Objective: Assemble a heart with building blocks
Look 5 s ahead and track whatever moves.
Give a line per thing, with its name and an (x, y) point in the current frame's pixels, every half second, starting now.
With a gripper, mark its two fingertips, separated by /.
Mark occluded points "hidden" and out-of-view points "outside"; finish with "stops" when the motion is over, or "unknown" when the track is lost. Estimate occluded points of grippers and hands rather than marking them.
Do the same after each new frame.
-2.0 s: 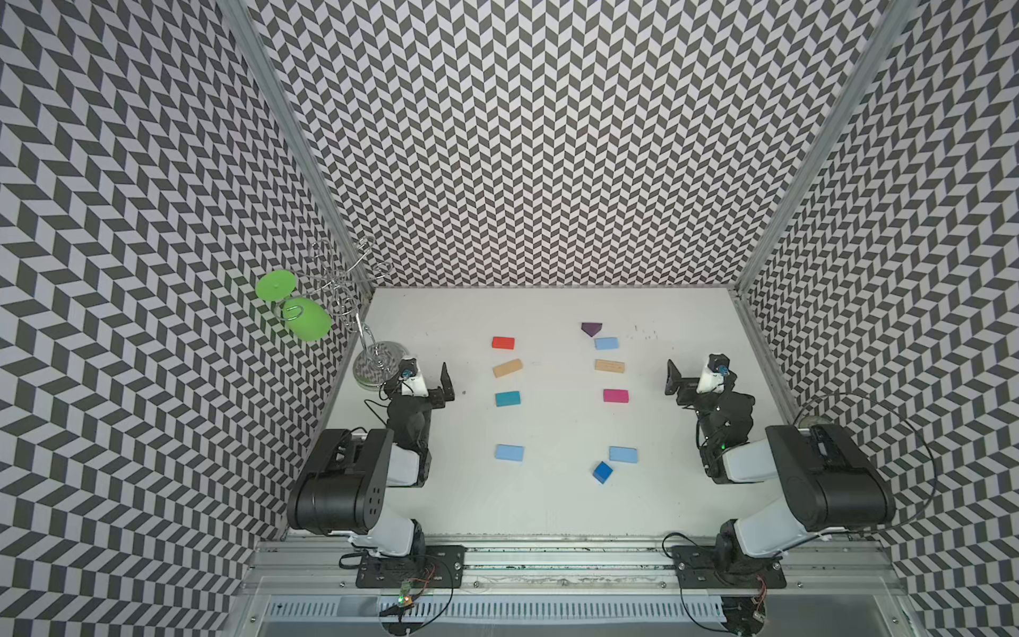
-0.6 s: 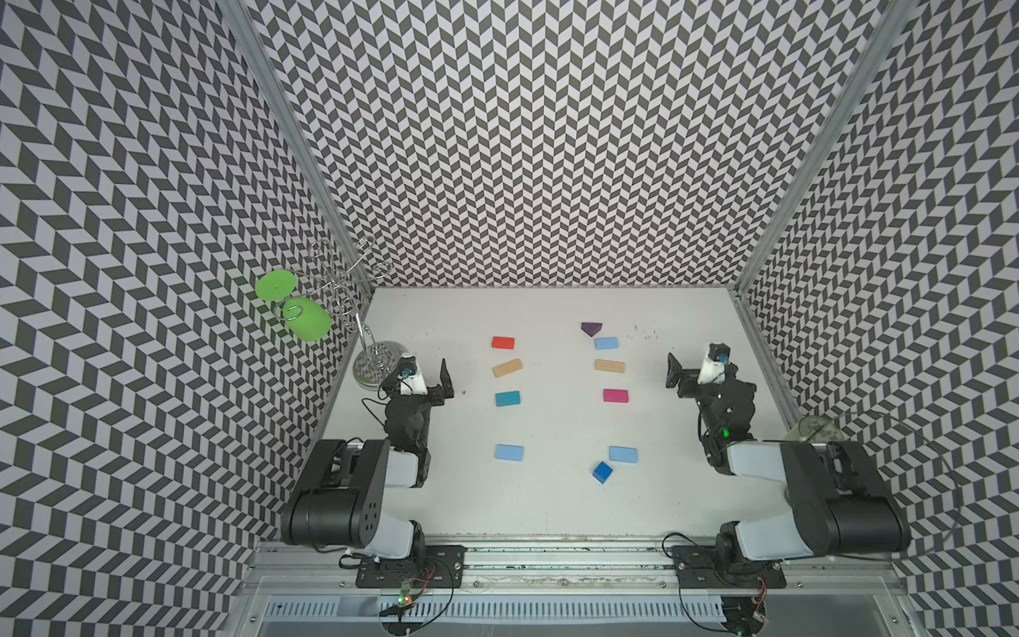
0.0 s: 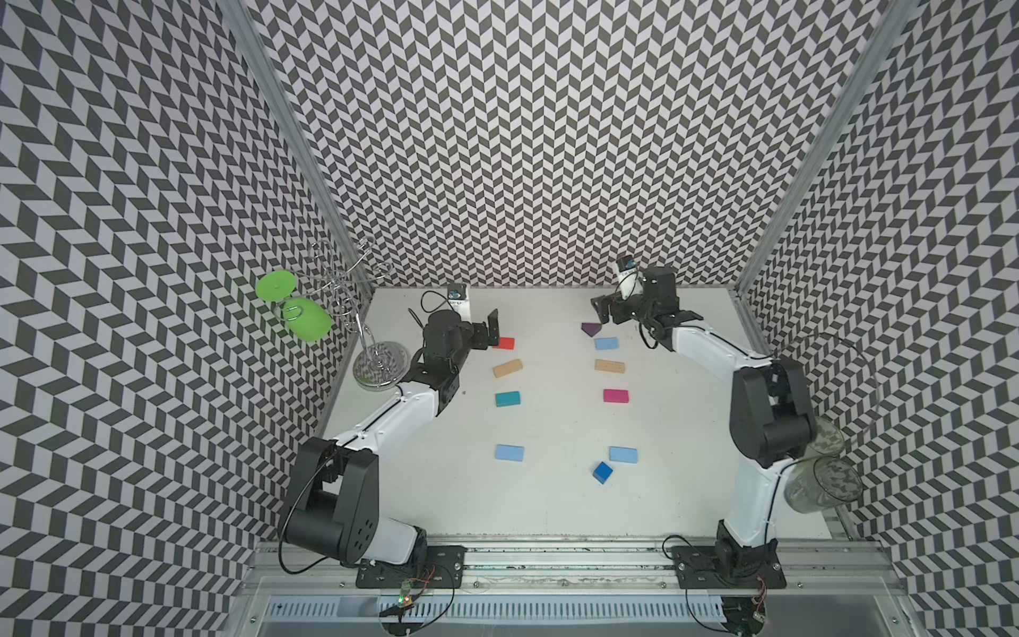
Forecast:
purple triangular block: (591, 328) (591, 328) (591, 328) hidden hidden hidden hidden hidden (565, 360) stops
robot's left gripper: (457, 309)/(496, 311) (460, 361)/(497, 360) (458, 365)/(495, 363) (457, 365)/(494, 363) (454, 372)/(492, 370) (453, 375)/(491, 372) (453, 375)/(491, 372) (453, 378)/(490, 375) (465, 357)/(501, 357) (484, 349)/(517, 352) (486, 347)/(518, 351)
robot's right gripper: (595, 299)/(626, 288) (579, 321)/(607, 312) (582, 324)/(603, 317) (585, 328)/(596, 324) (567, 353)/(577, 345) (558, 361)/(567, 352) (558, 361)/(567, 352) (551, 362)/(573, 345) (573, 330)/(601, 316) (592, 340)/(621, 328) (593, 344)/(621, 331)

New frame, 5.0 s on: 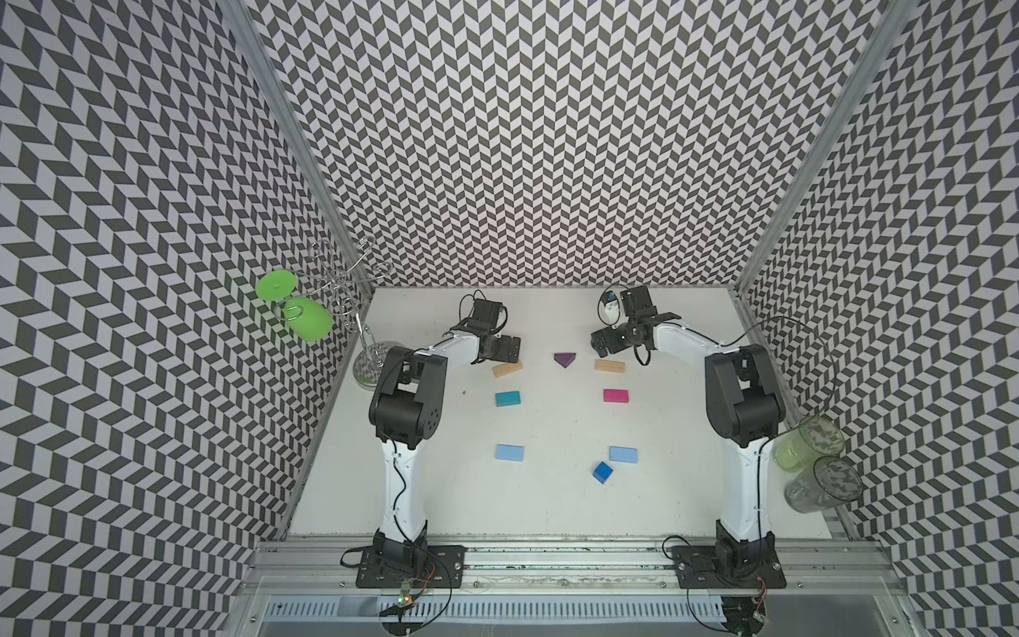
robot's left gripper: (486, 347)/(518, 351) (489, 344)/(519, 349) (493, 343)/(517, 347) (495, 347)/(515, 352) (519, 360)/(538, 368) (521, 370)/(540, 380) (535, 366)/(552, 378) (541, 363)/(557, 376) stops
robot's right gripper: (593, 344)/(621, 331) (596, 351)/(618, 341) (597, 351)/(614, 343) (595, 356)/(611, 348) (591, 371)/(606, 362) (585, 379)/(600, 368) (585, 377)/(599, 366) stops

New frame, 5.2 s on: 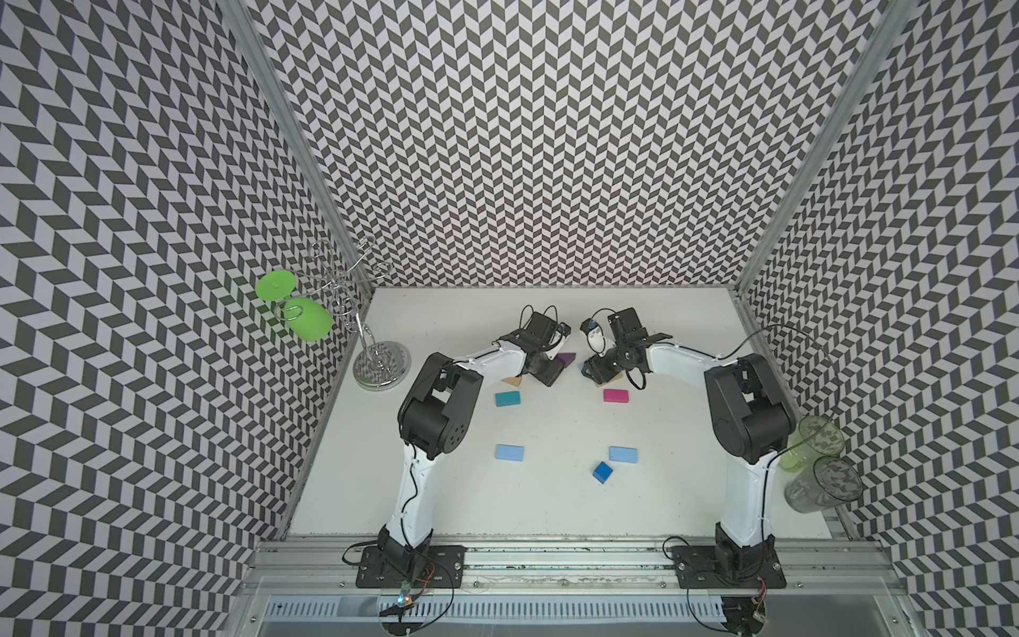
robot's left gripper: (542, 361)/(558, 374) (542, 359)/(559, 372) (537, 356)/(564, 375) (534, 335)/(564, 354) (516, 343)/(547, 359) (515, 343)/(545, 358) (513, 343)/(544, 358) (509, 344)/(540, 359) (492, 350)/(527, 353) (497, 373)/(528, 357) (502, 379)/(530, 362)
robot's right gripper: (583, 372)/(598, 360) (583, 373)/(598, 361) (583, 373)/(597, 362) (575, 372)/(589, 360) (574, 374)/(588, 362) (572, 371)/(586, 359) (571, 370)/(585, 358) (569, 373)/(591, 353) (600, 366)/(619, 340) (609, 373)/(617, 344) (613, 382)/(618, 357)

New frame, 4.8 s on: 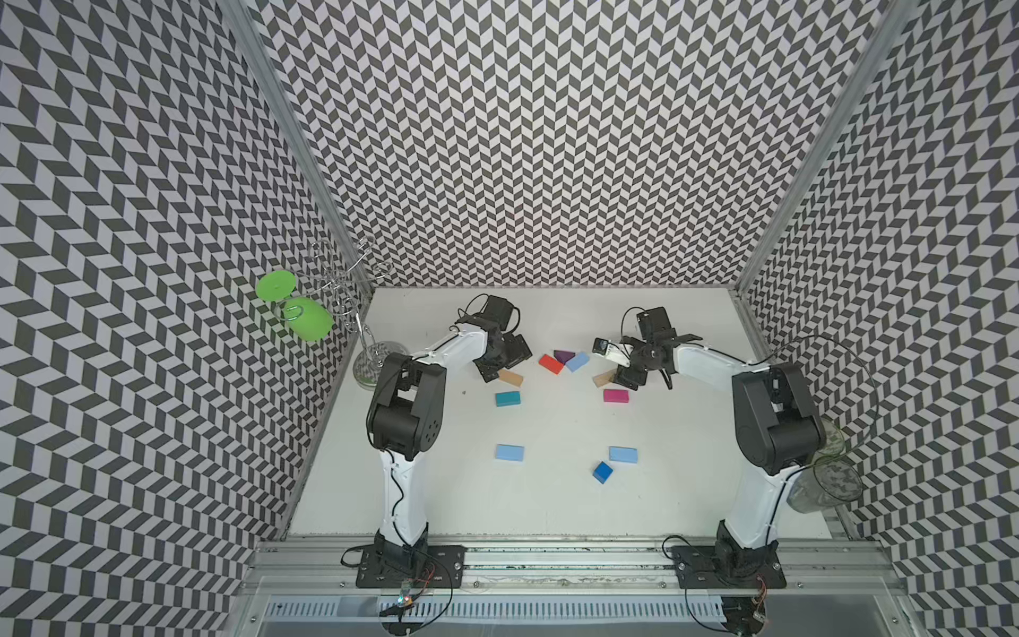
robot's left gripper: (501, 375)/(528, 358) (502, 389)/(530, 374) (505, 387)/(522, 379) (504, 386)/(519, 384) (502, 385)/(513, 386) (503, 384)/(513, 387) (518, 387)/(528, 391) stops
robot's right gripper: (611, 380)/(618, 353) (608, 389)/(613, 365) (605, 388)/(608, 369) (606, 383)/(608, 375) (611, 364)/(615, 357) (603, 368)/(607, 362) (601, 376)/(606, 370) stops

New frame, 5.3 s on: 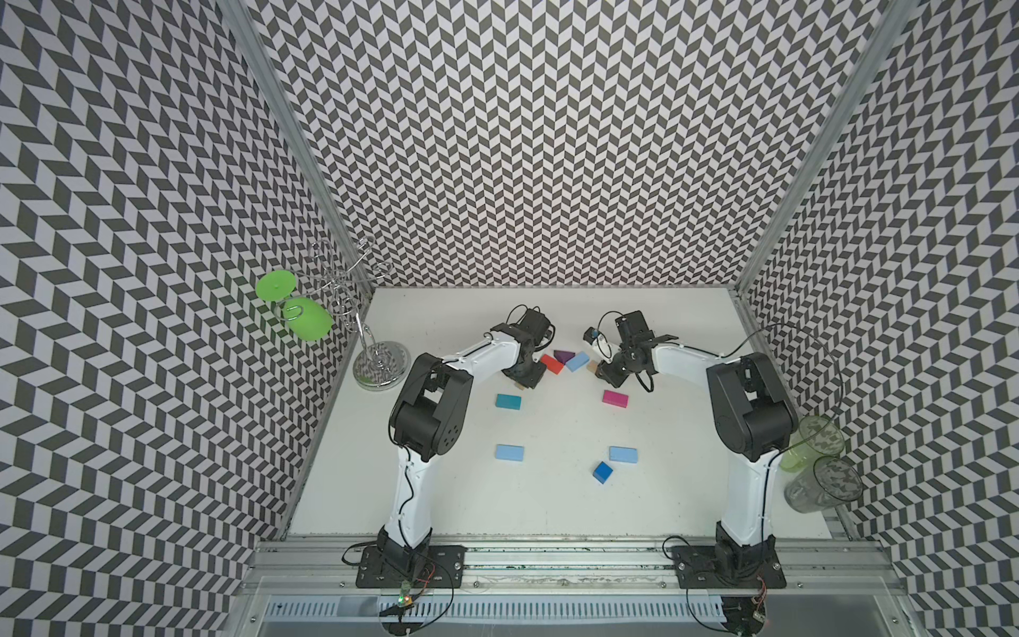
robot's left gripper: (523, 376)/(531, 380) (526, 375)/(533, 380) (528, 374)/(536, 379) (530, 373)/(537, 377) (530, 372)/(538, 377) (531, 370)/(539, 375) (531, 370)/(538, 375) (524, 363)/(544, 375) (521, 365)/(543, 379) (506, 340)/(539, 353) (485, 399)/(523, 389)
robot's right gripper: (597, 374)/(602, 369) (596, 374)/(601, 368) (596, 373)/(600, 367) (595, 373)/(600, 367) (594, 372)/(598, 367) (593, 372)/(598, 366) (593, 372)/(598, 366) (592, 372)/(598, 366) (584, 382)/(604, 359) (597, 381)/(619, 357) (612, 391)/(631, 365)

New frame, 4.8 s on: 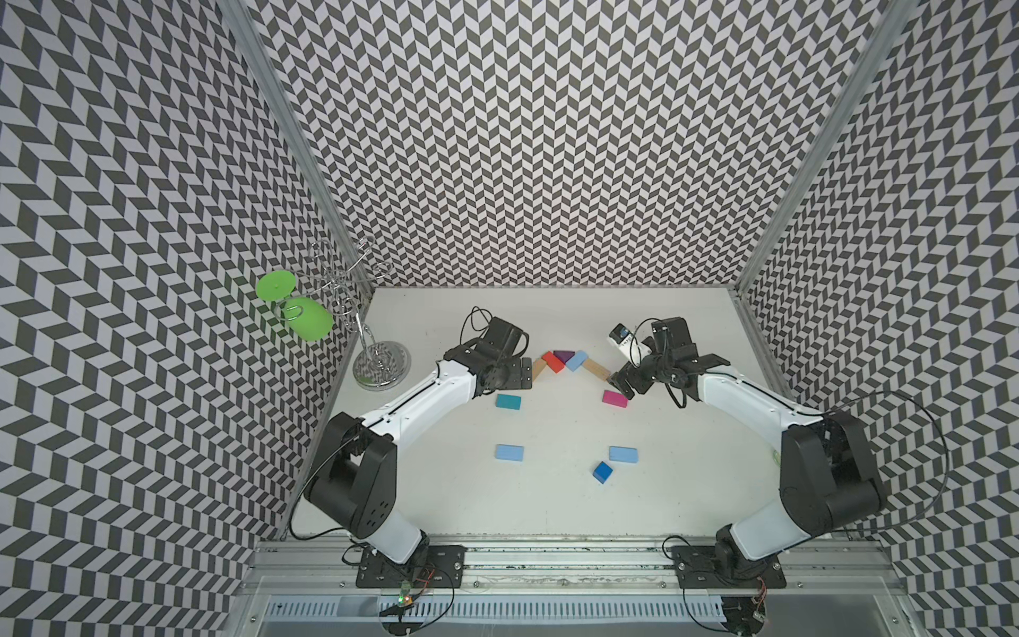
teal block: (508, 401) (508, 401) hidden hidden hidden (506, 404) hidden (549, 430) (567, 412) hidden hidden
robot's left gripper: (486, 376)/(526, 374) (491, 403)/(526, 387) (496, 419)/(528, 399) (500, 416)/(527, 396) (501, 413)/(522, 397) (502, 416)/(512, 410) (513, 423)/(524, 417) (545, 437)/(556, 431) (565, 410)/(574, 403) (548, 399)/(557, 392) (547, 398)/(555, 390)
robot's right gripper: (608, 380)/(632, 353) (609, 401)/(625, 372) (610, 413)/(623, 385) (607, 411)/(620, 386) (604, 411)/(614, 389) (606, 406)/(611, 395) (609, 409)/(614, 402) (615, 394)/(622, 388) (617, 386)/(625, 381) stops

